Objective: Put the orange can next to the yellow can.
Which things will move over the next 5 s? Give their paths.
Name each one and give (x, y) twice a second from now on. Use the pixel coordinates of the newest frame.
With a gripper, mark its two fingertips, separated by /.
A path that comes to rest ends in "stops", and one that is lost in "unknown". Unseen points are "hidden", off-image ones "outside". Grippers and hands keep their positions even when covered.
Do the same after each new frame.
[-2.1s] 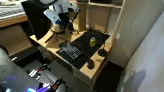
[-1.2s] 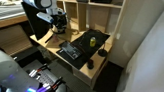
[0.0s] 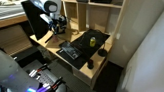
gripper: (56, 35)/(51, 31) (52, 36)/(50, 31) (52, 36)/(51, 31) (51, 34)/(51, 28) (52, 35)/(52, 30) (53, 35)/(53, 30) (52, 35)/(53, 30) (53, 35)/(54, 31) (54, 37)/(55, 32) stops

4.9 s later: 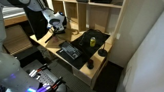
orange can: (55, 38) (55, 38) (55, 38) (55, 38) (55, 38) (55, 38) (55, 38) (55, 38) (55, 38) (57, 35) (62, 32)
gripper: (54, 36)/(55, 32) (55, 36)/(56, 31) (56, 35)/(57, 30) (54, 29)/(55, 24) (55, 35)/(56, 30) (55, 37)/(56, 32) (55, 39)/(56, 34) (55, 38)/(56, 34) (54, 37)/(55, 34) (58, 34)/(59, 31) (63, 30)/(65, 27)

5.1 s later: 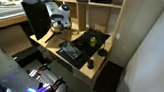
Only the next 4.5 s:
orange can: (63, 31) (70, 29) (76, 30) (81, 33) (84, 34) (86, 36) (86, 38) (85, 40) (86, 40) (87, 41)
gripper: (62, 30)/(64, 27) (70, 28)/(73, 25) (73, 28)/(77, 25) (80, 33)/(84, 31) (82, 33)/(86, 32) (85, 35)/(89, 35) (85, 37)/(89, 36) (84, 40)/(88, 39) (85, 40)/(89, 40) (84, 41)/(90, 40)

